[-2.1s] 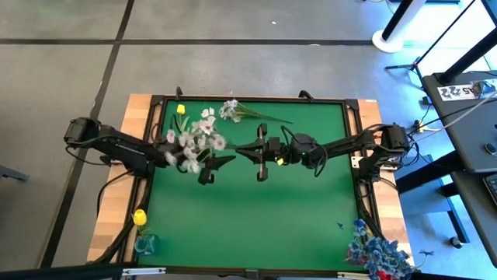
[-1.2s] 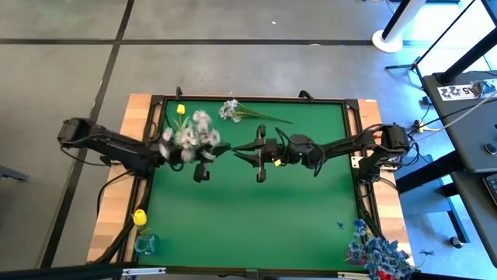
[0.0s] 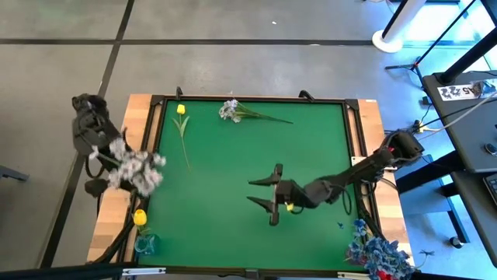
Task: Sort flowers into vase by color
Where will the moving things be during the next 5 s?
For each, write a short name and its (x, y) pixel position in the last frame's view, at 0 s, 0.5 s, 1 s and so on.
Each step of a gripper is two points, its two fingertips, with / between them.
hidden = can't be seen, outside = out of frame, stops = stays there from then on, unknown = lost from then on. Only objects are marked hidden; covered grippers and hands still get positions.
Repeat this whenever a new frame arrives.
white blossom bunch: (132, 173) (121, 198) (120, 214) (118, 229) (119, 238) (123, 239) (130, 235) (136, 234) (130, 237) (125, 242) (121, 244)
yellow tulip: (142, 227) (139, 235) (142, 235) (145, 235) (145, 231) (159, 227) (152, 225) (155, 221) (146, 230) (142, 231) (136, 233)
robot's left gripper: (144, 197)/(143, 197) (132, 219)/(131, 220) (129, 230)/(128, 231) (133, 241)/(131, 241) (137, 246)/(136, 247) (146, 243)/(146, 244) (146, 243)/(145, 243) (150, 239)/(149, 240) (140, 244)/(139, 245) (137, 245)/(131, 249) (128, 249)/(122, 252)
robot's right gripper: (247, 197)/(249, 183) (254, 202)/(257, 189) (254, 198)/(258, 187) (254, 190)/(259, 179) (251, 180)/(256, 170) (250, 180)/(255, 170) (250, 180)/(255, 170) (250, 180)/(255, 170) (250, 178)/(255, 168) (249, 176)/(255, 166) (249, 173)/(254, 164)

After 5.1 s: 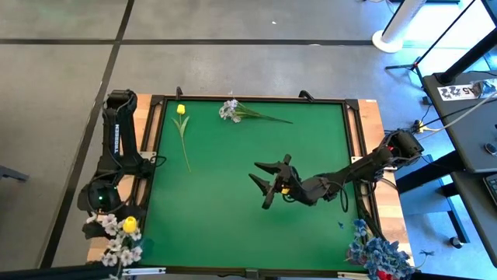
white blossom bunch: (120, 244) (127, 244) (131, 244) stops
yellow tulip: (182, 131) (182, 131) (182, 131) (182, 131) (182, 131) (182, 131) (182, 131) (182, 131) (191, 147) (199, 162) (197, 178)
robot's left gripper: (127, 249)/(121, 252) (144, 241)/(138, 246) (131, 248)/(125, 252) (125, 243)/(123, 245) (157, 220)/(157, 220) (193, 176)/(193, 176) (184, 135)/(190, 136) (176, 129)/(183, 129) (189, 129)/(191, 129) (213, 150)/(214, 151) (183, 194)/(183, 195)
robot's right gripper: (249, 173)/(254, 164) (249, 175)/(254, 164) (248, 178)/(253, 167) (248, 181)/(252, 169) (247, 177)/(251, 166) (245, 171)/(249, 161) (248, 177)/(253, 166) (257, 183)/(261, 172) (261, 188)/(264, 176) stops

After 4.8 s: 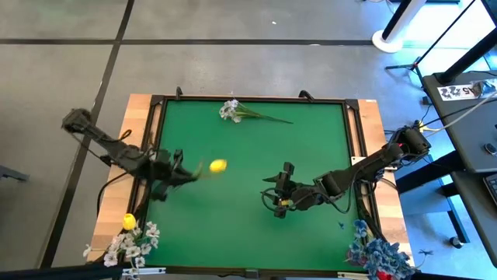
white blossom bunch: (131, 246) (132, 245) (132, 245) (130, 248) (127, 251) (125, 252) (122, 253) (122, 253) (122, 252) (119, 250) (117, 249)
yellow tulip: (204, 172) (186, 188) (169, 204) (160, 219) (159, 226) (156, 231) (150, 237) (146, 238) (142, 240) (142, 244) (142, 247)
robot's left gripper: (197, 178)/(197, 179) (165, 213)/(165, 213) (156, 207)/(155, 207) (156, 224)/(155, 224) (156, 231)/(155, 232) (155, 235)/(154, 236) (142, 241)/(139, 242) (133, 235)/(123, 241) (162, 197)/(159, 206) (177, 179)/(177, 187) (184, 173)/(185, 181)
robot's right gripper: (261, 192)/(263, 181) (260, 188)/(264, 178) (260, 178)/(266, 168) (259, 172)/(265, 163) (257, 171)/(262, 162) (256, 174)/(261, 165) (256, 173)/(261, 164) (256, 173)/(261, 164) (256, 172)/(261, 163) (248, 152)/(253, 143) (267, 126)/(273, 120)

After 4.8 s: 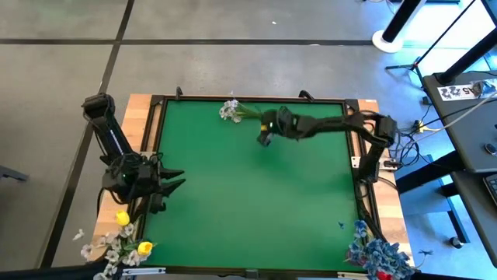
white and lilac flower bunch: (244, 113) (244, 113) (244, 113) (244, 113) (244, 113) (244, 113) (244, 113) (243, 114) (241, 114) (223, 124) (200, 135)
robot's left gripper: (184, 173)/(184, 180) (184, 173)/(185, 180) (192, 170)/(193, 177) (201, 164)/(201, 175) (206, 166)/(206, 176) (208, 170)/(207, 181) (209, 172)/(209, 182) (209, 173)/(209, 183) (209, 174)/(208, 184) (208, 170)/(207, 180) (210, 160)/(209, 171)
robot's right gripper: (261, 128)/(267, 121) (270, 124)/(274, 120) (257, 122)/(257, 122) (231, 152)/(231, 152) (257, 126)/(258, 124) (273, 125)/(278, 119) (271, 122)/(272, 122) (271, 118)/(277, 113) (270, 125)/(272, 122) (256, 125)/(256, 124) (229, 157)/(229, 157)

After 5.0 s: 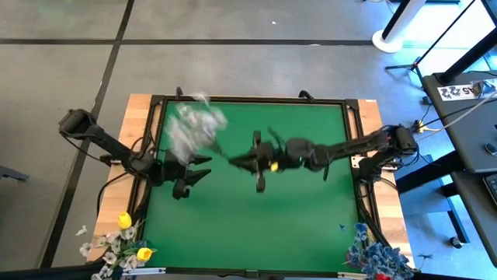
white blossom bunch: (117, 251) (117, 251) (117, 251) (117, 252) (118, 254) (116, 256) (116, 258) (116, 260) (118, 259) (139, 249) (155, 239)
white and lilac flower bunch: (200, 135) (191, 143) (182, 147) (159, 163) (141, 192) (134, 212) (130, 225) (125, 233) (123, 230) (129, 216) (131, 210)
yellow tulip: (142, 251) (142, 251) (142, 251) (142, 251) (142, 252) (137, 255) (136, 256) (133, 260) (131, 259) (151, 240) (168, 225)
yellow tulip: (131, 231) (131, 231) (131, 231) (128, 233) (126, 237) (128, 239) (126, 242) (120, 246) (120, 245) (133, 238) (141, 237)
blue glass vase: (141, 250) (141, 250) (141, 250) (141, 250) (141, 250) (141, 250) (141, 250) (143, 248) (148, 245) (158, 237) (164, 232)
robot's left gripper: (210, 160)/(209, 171) (228, 164)/(226, 177) (224, 163)/(224, 167) (195, 176)/(195, 176) (150, 229)/(149, 229) (136, 246)/(136, 246) (139, 248)/(139, 248) (136, 251)/(136, 251) (143, 247)/(142, 247) (153, 234)/(153, 234) (162, 225)/(156, 232)
robot's right gripper: (229, 157)/(229, 157) (225, 168)/(225, 167) (225, 172)/(225, 169) (228, 184)/(227, 168) (228, 182)/(229, 168) (228, 175)/(230, 162) (228, 175)/(231, 162) (228, 174)/(231, 163) (225, 155)/(229, 145) (225, 157)/(229, 145) (227, 159)/(231, 148)

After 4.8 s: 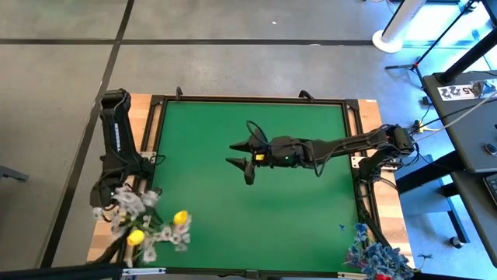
white blossom bunch: (160, 237) (149, 242) (140, 246) stops
white and lilac flower bunch: (132, 208) (129, 212) (126, 214) (127, 209) (126, 203) (130, 201) (137, 202) (145, 203) (148, 205) (148, 208) (148, 209)
yellow tulip: (172, 223) (163, 227) (158, 230) (161, 231) (162, 234) stops
yellow tulip: (144, 236) (135, 240) (128, 243) stops
robot's left gripper: (162, 225)/(159, 230) (158, 222)/(149, 229) (147, 222)/(137, 229) (145, 214)/(135, 220) (133, 209)/(121, 214) (146, 193)/(135, 202) (144, 190)/(133, 198) (152, 205)/(143, 213) (148, 208)/(139, 215) (132, 213)/(125, 218) (136, 197)/(125, 203)
robot's right gripper: (226, 158)/(230, 147) (227, 159)/(231, 148) (226, 162)/(231, 147) (226, 166)/(230, 149) (227, 167)/(231, 150) (224, 156)/(230, 139) (224, 155)/(230, 137) (226, 156)/(231, 138) (229, 159)/(234, 141) (225, 153)/(230, 135) (224, 151)/(230, 132)

